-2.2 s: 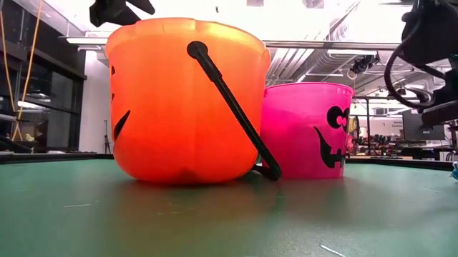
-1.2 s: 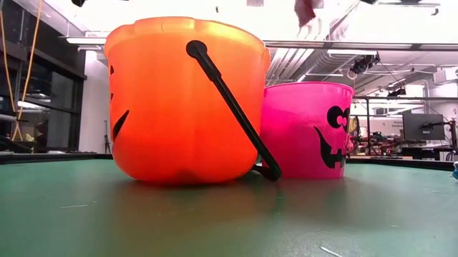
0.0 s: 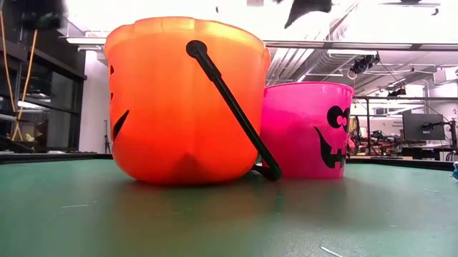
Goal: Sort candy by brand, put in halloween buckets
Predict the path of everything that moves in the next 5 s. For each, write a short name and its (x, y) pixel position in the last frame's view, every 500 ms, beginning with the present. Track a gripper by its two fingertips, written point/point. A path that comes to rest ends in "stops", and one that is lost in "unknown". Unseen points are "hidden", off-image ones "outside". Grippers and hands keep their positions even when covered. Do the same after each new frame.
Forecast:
red candy packet: hidden hidden hidden (70, 50) (162, 5) hidden hidden hidden hidden hidden hidden
red candy packet: hidden hidden hidden hidden hidden hidden hidden hidden (417, 14) (265, 3) hidden
robot's left gripper: outside outside outside (95, 4)/(95, 3) (194, 4)/outside (177, 11)/outside (153, 22)/outside (131, 27)/(130, 6) (112, 5)/outside outside outside
robot's right gripper: (275, 4)/(283, 27) (360, 65)/(366, 76) (372, 83)/(378, 92) (384, 71)/(387, 80) (382, 53)/(388, 68) (452, 69)/outside outside outside outside outside outside

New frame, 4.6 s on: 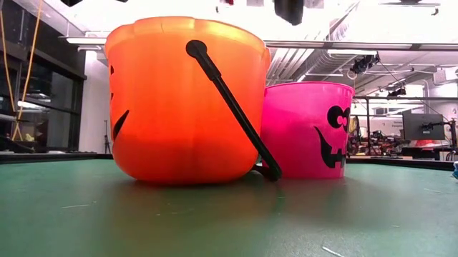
robot's left gripper: outside outside outside outside outside outside (174, 19)/(170, 3) outside outside outside outside
robot's right gripper: outside outside (305, 36)/(308, 49) (339, 75)/(335, 83) (345, 76)/(335, 83) (381, 78)/(367, 80) (410, 35)/(406, 43) outside outside outside outside

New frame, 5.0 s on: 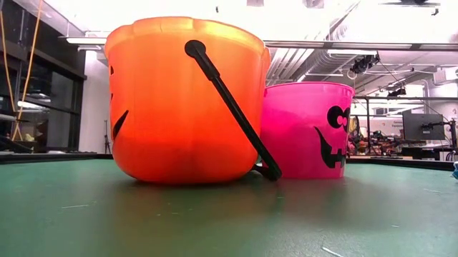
robot's left gripper: outside outside outside outside outside outside outside outside outside outside (171, 20)/outside
robot's right gripper: outside outside/(258, 1) outside/(226, 25) (263, 31)/(272, 49) (264, 31)/(272, 49) (264, 31)/(272, 49) (264, 32)/(272, 49) (264, 32)/(273, 50) (265, 33)/(273, 50) (263, 35)/(274, 51) (282, 16)/(293, 35)

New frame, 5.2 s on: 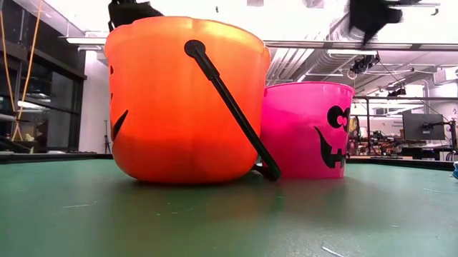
robot's right gripper: (343, 35)/(354, 51) (456, 144)/outside (443, 181)/outside (447, 140)/(457, 141) (286, 41)/(291, 46) (226, 71)/(234, 80) (248, 51)/(262, 70) (314, 57)/(330, 68) (311, 56)/(328, 67) stops

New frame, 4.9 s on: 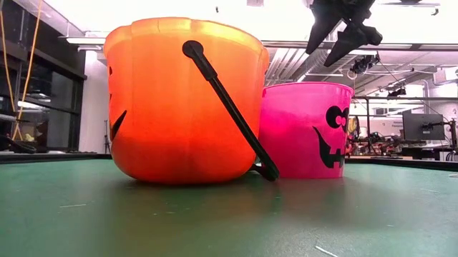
robot's left gripper: outside outside outside outside outside outside (150, 22)/(150, 22) (214, 49)/(215, 47) (208, 35)/(212, 7) outside outside
robot's right gripper: (308, 55)/(326, 66) (308, 55)/(326, 66) (308, 55)/(325, 66) (308, 55)/(326, 66) (308, 55)/(326, 66) (308, 55)/(325, 66) (287, 38)/(304, 54) (277, 27)/(293, 45) (298, 18)/(312, 40) outside outside

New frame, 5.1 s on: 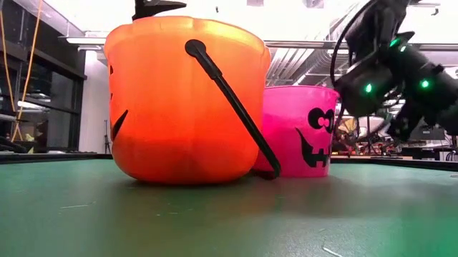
pink halloween bucket: (292, 131) (283, 131) stops
robot's left gripper: outside outside outside outside outside outside outside (9, 35)/outside outside outside outside
robot's right gripper: outside outside outside outside outside (281, 22)/(281, 27) (213, 63)/(217, 69) (217, 61)/(231, 75) (240, 59)/(252, 71) (243, 61)/(254, 73) (245, 58)/(255, 69)

